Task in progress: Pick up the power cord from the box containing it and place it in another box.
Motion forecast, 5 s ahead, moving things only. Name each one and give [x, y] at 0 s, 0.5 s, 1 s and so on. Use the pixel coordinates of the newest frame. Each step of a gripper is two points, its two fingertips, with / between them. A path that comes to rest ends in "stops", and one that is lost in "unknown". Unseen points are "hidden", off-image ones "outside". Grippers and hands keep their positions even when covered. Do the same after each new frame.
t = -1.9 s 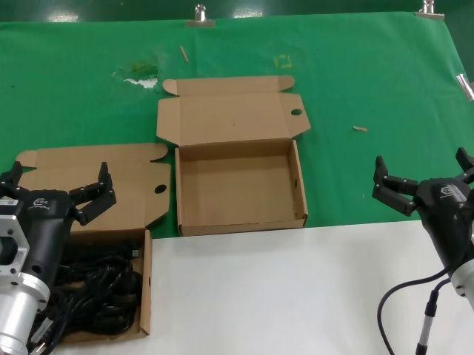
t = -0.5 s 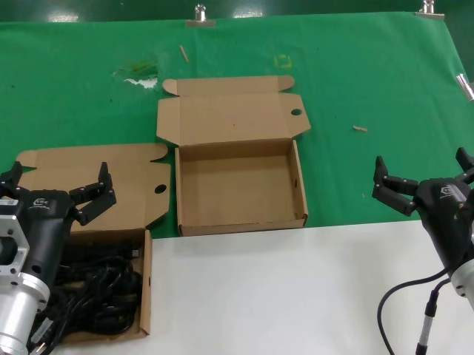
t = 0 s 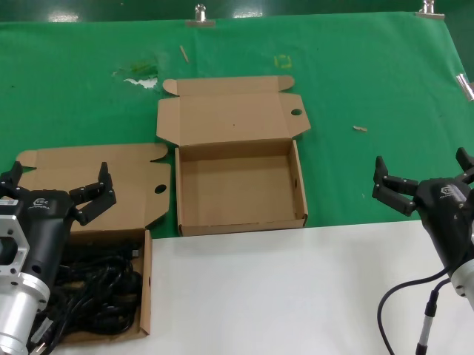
left gripper: [18, 163]/[104, 163] [18, 163]/[104, 163] [18, 163]/[104, 163] [17, 163]/[104, 162] [16, 162]/[102, 160] [14, 161]/[99, 158] [13, 180]/[98, 183] [12, 212]/[97, 227] [12, 244]/[96, 271] [25, 273]/[100, 307] [26, 284]/[94, 320]
right gripper: [379, 156]/[460, 149] [379, 156]/[460, 149] [379, 156]/[460, 149] [380, 155]/[458, 148] [386, 150]/[447, 144] [391, 144]/[436, 140] [397, 142]/[428, 138] [403, 141]/[423, 139] [410, 141]/[417, 139] stops

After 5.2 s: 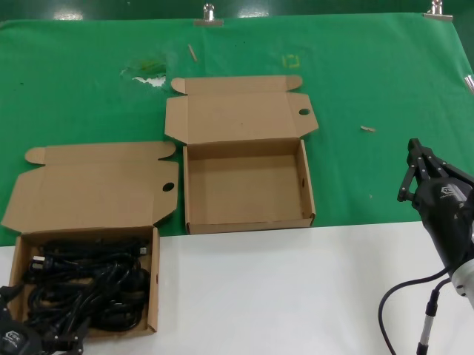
bundled black power cord: [87, 299] [87, 300] [79, 299] [68, 277] [65, 179] [182, 142] [232, 139] [232, 159] [240, 187] [253, 196] [253, 196]
left gripper: [23, 285]/[89, 319] [39, 290]/[81, 311] [52, 300]/[73, 310] [51, 280]/[67, 286] [55, 179]/[68, 184] [173, 142]/[187, 149] [224, 133]/[236, 141] [224, 146]/[236, 162] [230, 135]/[251, 169] [204, 88]/[249, 119] [138, 23]/[222, 53]

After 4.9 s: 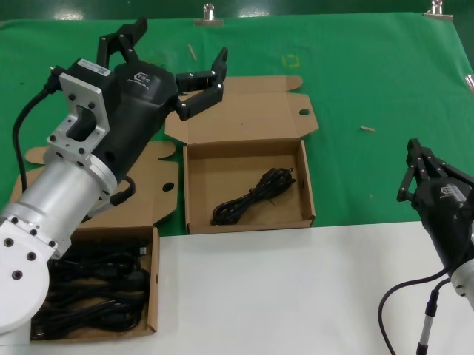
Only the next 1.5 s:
left gripper: [143, 19]/[225, 49] [119, 38]/[208, 67] [96, 63]/[186, 86] [71, 93]/[159, 108]
right gripper: [410, 141]/[416, 139] [403, 141]/[423, 138] [391, 145]/[437, 140] [383, 151]/[452, 144]

